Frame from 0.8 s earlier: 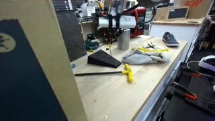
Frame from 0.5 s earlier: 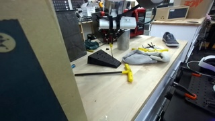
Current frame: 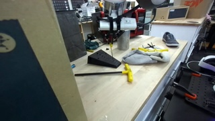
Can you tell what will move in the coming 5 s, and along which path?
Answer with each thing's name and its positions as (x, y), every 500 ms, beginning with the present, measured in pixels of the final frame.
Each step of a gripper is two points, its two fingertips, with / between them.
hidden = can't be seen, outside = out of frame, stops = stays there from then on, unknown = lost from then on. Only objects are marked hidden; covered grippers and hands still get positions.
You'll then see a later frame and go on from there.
small yellow T-handle hex key: (111, 48) (111, 52) (113, 52) (115, 51) stops
gripper: (111, 43)/(109, 43) (110, 46)/(107, 47) (111, 47)/(108, 47) (115, 47)/(113, 47) (126, 52)/(117, 52) (130, 48)/(114, 47) (125, 41)/(110, 39) (119, 37)/(106, 37) (114, 49)/(104, 51) (112, 49)/(107, 51) (110, 52)/(110, 52)

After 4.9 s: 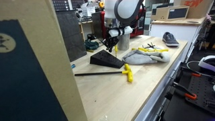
gripper: (110, 52)/(110, 52) (111, 52)/(110, 52) (109, 52)/(109, 52) (108, 54)/(108, 54) (103, 52)/(103, 52) (99, 50)/(99, 50) (111, 36)/(104, 37) (121, 26)/(112, 31) (123, 21)/(117, 27) (125, 14)/(122, 18) (128, 9)/(127, 12)

